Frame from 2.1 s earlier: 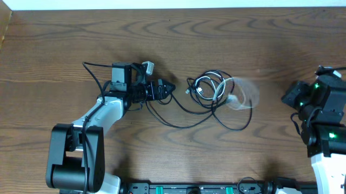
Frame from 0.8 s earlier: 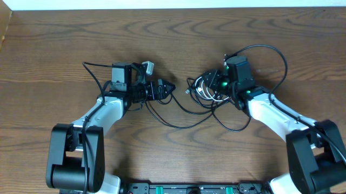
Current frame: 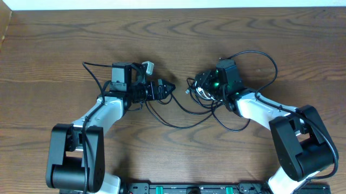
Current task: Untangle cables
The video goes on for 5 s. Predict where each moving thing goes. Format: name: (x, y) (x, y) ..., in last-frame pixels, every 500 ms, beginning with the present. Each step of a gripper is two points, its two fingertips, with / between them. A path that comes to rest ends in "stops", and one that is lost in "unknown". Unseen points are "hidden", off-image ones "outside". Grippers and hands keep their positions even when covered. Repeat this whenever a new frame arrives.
black cable: (202, 103) (202, 103) (202, 103) (202, 103) (202, 103) (199, 99) (196, 96) stops
white cable: (210, 88) (210, 88) (210, 88) (210, 88) (209, 87) (205, 83) (203, 77) (203, 75) (203, 72) (201, 75) (198, 79)
robot's right gripper: (196, 77)/(202, 81) (196, 74)/(202, 79) (196, 75)/(201, 79) (196, 72)/(201, 77) (196, 72)/(200, 76) (192, 68)/(192, 68) (198, 62)/(198, 62) (204, 64)/(204, 64) (200, 67)/(200, 67) (238, 54)/(238, 54) (223, 70)/(231, 70)

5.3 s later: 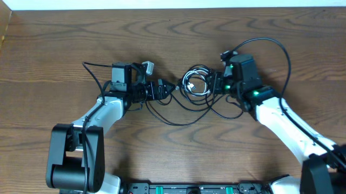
black cable: (195, 98) (195, 98) (195, 98) (195, 98) (194, 98) (194, 98) (189, 103) (189, 103) (189, 103) (190, 103) (194, 103)
white cable: (196, 82) (196, 82) (196, 82) (196, 82) (196, 82) (195, 82) (190, 87) (190, 87) (189, 88) (190, 88) (199, 86)
robot's right gripper: (205, 78)/(214, 78) (192, 86)/(197, 87) (187, 95)/(192, 96) (186, 92)/(190, 92) (187, 92)/(188, 92) (189, 93)/(190, 93) (183, 101)/(185, 101) (181, 96)/(187, 92) (181, 101)/(187, 96) (184, 98)/(185, 98) (202, 71)/(202, 71)

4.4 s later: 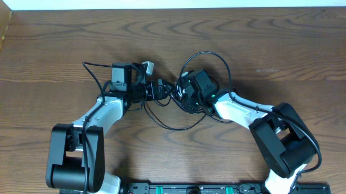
black cable: (189, 103) (191, 103) (202, 102) (205, 105) (207, 107) (201, 108) stops
white cable: (189, 88) (192, 87) (223, 79) (219, 85) (213, 90) (210, 88) (215, 91) stops
robot's right gripper: (183, 100)/(186, 97) (192, 82)/(192, 82) (257, 68)/(257, 68) (267, 69)/(267, 69) (199, 85)/(199, 85) (222, 75)/(222, 75) (227, 73)/(237, 72) (203, 77)/(208, 74) (201, 83)/(203, 81) (201, 84)/(204, 81) (201, 79)/(206, 76)

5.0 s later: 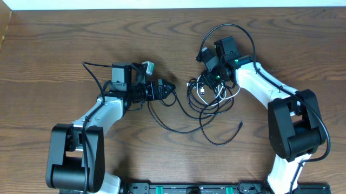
black cable: (201, 108) (201, 108) (201, 108) (201, 108) (201, 108) (200, 105) (192, 93) stops
white cable: (216, 91) (215, 91) (215, 91) (214, 91) (211, 91) (206, 84) (203, 71) stops
robot's right gripper: (201, 79)/(206, 76) (200, 79)/(207, 75) (199, 81)/(203, 80) (193, 80)/(199, 82) (195, 77)/(200, 80) (189, 69)/(189, 69) (214, 37)/(214, 37) (215, 58)/(220, 58) (199, 69)/(208, 68) (191, 63)/(203, 64) (178, 58)/(189, 60)

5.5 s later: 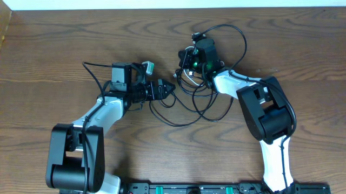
white cable: (199, 68) (206, 71) (213, 74) (204, 77) (202, 78) (202, 78) stops
robot's right gripper: (179, 53)/(179, 53) (187, 37)/(187, 37) (209, 54)/(209, 54) (193, 78)/(193, 78) (191, 80)/(205, 73) (204, 86)/(223, 83) (211, 78)/(226, 84) (212, 78)/(226, 85) (212, 68)/(223, 71) (212, 64)/(220, 71) (210, 65)/(213, 68)

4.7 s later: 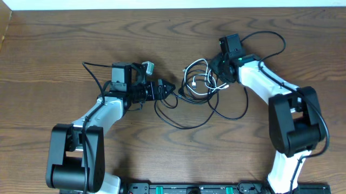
white cable: (205, 78) (204, 78) (204, 80) (203, 82) (201, 82) (199, 82) (198, 81) (199, 81) (200, 77) (203, 69) (203, 65)
robot's right gripper: (210, 64)/(217, 71) (211, 66)/(211, 66) (207, 59)/(207, 59) (209, 79)/(209, 79) (197, 99)/(207, 96) (203, 75)/(222, 70) (196, 67)/(212, 60) (195, 70)/(207, 62) (201, 62)/(201, 62) (209, 34)/(209, 34) (202, 50)/(211, 43)

